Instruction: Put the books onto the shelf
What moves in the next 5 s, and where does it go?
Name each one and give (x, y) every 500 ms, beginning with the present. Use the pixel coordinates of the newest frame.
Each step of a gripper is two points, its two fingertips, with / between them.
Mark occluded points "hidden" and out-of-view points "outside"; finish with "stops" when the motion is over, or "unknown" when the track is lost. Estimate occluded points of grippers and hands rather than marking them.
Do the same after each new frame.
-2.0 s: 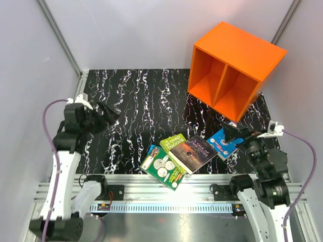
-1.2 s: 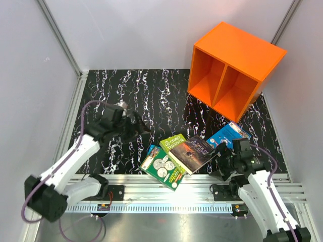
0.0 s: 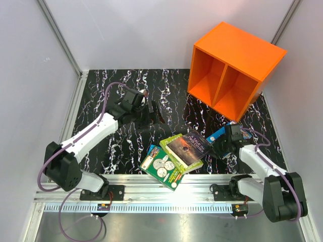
dark A Tale of Two Cities book: (189, 149) (189, 149) (187, 146) (187, 144) (190, 141) (185, 137) (185, 140) (185, 141) (186, 140) (186, 141) (184, 133)
robot's left gripper: (149, 128)/(164, 123) (148, 132)/(164, 127) (148, 133)/(163, 129) (148, 134)/(163, 130) (165, 118)/(179, 116) (184, 110)/(192, 109) (188, 107)/(185, 103) (186, 109)/(186, 106) (177, 109)/(184, 110) (179, 122)/(182, 123) (176, 124)/(178, 125)
robot's right gripper: (205, 148)/(208, 153) (203, 147)/(211, 161) (199, 141)/(204, 153) (203, 147)/(203, 148) (205, 134)/(205, 135) (200, 124)/(201, 125) (198, 127)/(199, 127) (197, 121)/(198, 122) (196, 124)/(197, 125) (196, 125)/(197, 126) (195, 115)/(204, 120)

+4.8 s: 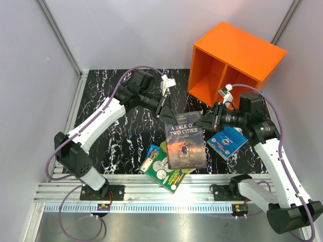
dark A Tale of Two Cities book: (185, 140) (181, 120) (196, 91) (202, 83) stops
robot's left gripper: (177, 124)/(178, 125) (177, 107)/(179, 108) (189, 81)/(191, 81) (192, 77)/(194, 76) (194, 72)/(201, 70) (182, 73)/(193, 68) (157, 71)/(170, 65) (148, 129)/(162, 125) (144, 129)/(158, 125) (148, 132)/(162, 129) (146, 132)/(163, 131)
robot's right gripper: (195, 124)/(196, 125) (224, 97)/(241, 104) (228, 120)/(246, 129) (222, 114)/(240, 123) (219, 110)/(237, 120) (218, 110)/(236, 119) (202, 118)/(218, 127) (188, 148)/(203, 157) (189, 156)/(201, 168) (189, 156)/(197, 169) (195, 153)/(196, 155)

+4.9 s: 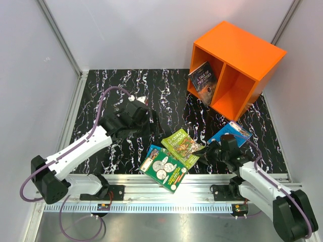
lime green book: (183, 149) (183, 135) (184, 123) (188, 126) (180, 124) (172, 101) (186, 79) (194, 80) (201, 82) (205, 82) (204, 82)
robot's left gripper: (146, 134)/(162, 132) (166, 117)/(184, 130) (187, 124)/(197, 143) (188, 128)/(193, 137) (187, 128)/(189, 132) (161, 92)/(165, 93) (181, 75)/(184, 74) (191, 68)/(194, 68) (198, 80)/(201, 80) (192, 75)/(206, 73) (168, 64)/(182, 59)
robot's right gripper: (194, 154)/(195, 157) (194, 122)/(197, 125) (196, 123)/(199, 125) (195, 123)/(198, 125) (194, 110)/(210, 121) (217, 82)/(235, 94) (221, 86)/(239, 99) (222, 86)/(240, 99) (219, 89)/(237, 101) (217, 93)/(236, 104) (213, 102)/(232, 112)

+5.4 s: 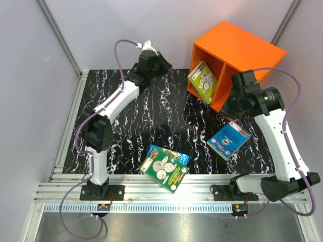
dark green book: (164, 170) (164, 170) (164, 170) (164, 170) (164, 170) (164, 170) (164, 170) (167, 171) (169, 169) (170, 171) (168, 180)
robot's left gripper: (169, 67)/(171, 66) (190, 89)/(191, 89) (193, 79)/(195, 78) (170, 90)/(174, 88) (144, 129)/(158, 123) (138, 163)/(149, 155) (140, 169)/(150, 160) (146, 172)/(154, 167) (148, 173)/(152, 170) (156, 132)/(156, 132) (152, 146)/(163, 142)
robot's right gripper: (220, 112)/(224, 114) (223, 112)/(226, 113) (228, 106)/(232, 108) (213, 112)/(231, 121) (180, 130)/(194, 137) (170, 145)/(184, 152) (168, 152)/(181, 158) (166, 152)/(179, 160) (165, 153)/(177, 161) (166, 151)/(180, 157) (168, 148)/(183, 153)

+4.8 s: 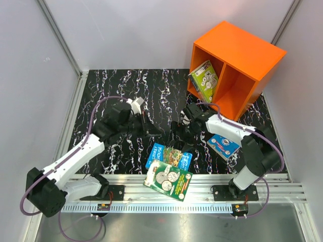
dark green book: (168, 180) (168, 180) (168, 180) (165, 182) (162, 183) (160, 181) (158, 168) (160, 145) (164, 139) hidden (165, 83)
light blue Treehouse book: (169, 160) (169, 160) (170, 160) (169, 159) (166, 157) (163, 156) (165, 155) stops
robot's left gripper: (160, 133)/(161, 133) (142, 161)/(154, 158) (145, 171)/(157, 167) (147, 171)/(159, 168) (146, 170)/(158, 167) (145, 171)/(157, 167) (144, 134)/(159, 134) (154, 132)/(173, 141) (157, 138)/(173, 149) (166, 139)/(169, 141) (171, 108)/(174, 109)
robot's right gripper: (167, 147)/(182, 152) (173, 152)/(189, 156) (186, 169)/(202, 174) (183, 170)/(194, 179) (173, 172)/(183, 178) (173, 175)/(176, 177) (170, 164)/(173, 165) (166, 133)/(170, 135) (167, 129)/(171, 130) (172, 126)/(176, 128) (187, 83)/(203, 92)

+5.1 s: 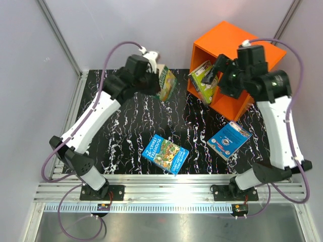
dark green book: (165, 83) (181, 74) (198, 70) (202, 75) (202, 82) (201, 81) (201, 81) (203, 81) stops
robot's left gripper: (158, 89)/(161, 90) (182, 77)/(184, 77) (191, 70)/(193, 70) (193, 83)/(201, 82) (188, 72)/(201, 70) (173, 64)/(187, 60) (161, 78)/(161, 77) (191, 90)/(191, 90) (196, 87)/(196, 87) (193, 88)/(193, 88) (190, 95)/(190, 95)
robot's right gripper: (203, 81)/(220, 91) (234, 73)/(253, 86) (235, 76)/(254, 90) (231, 80)/(250, 93) (228, 84)/(246, 97) (224, 92)/(242, 105) (220, 100)/(238, 112) (224, 103)/(242, 115) (228, 101)/(247, 113) stops

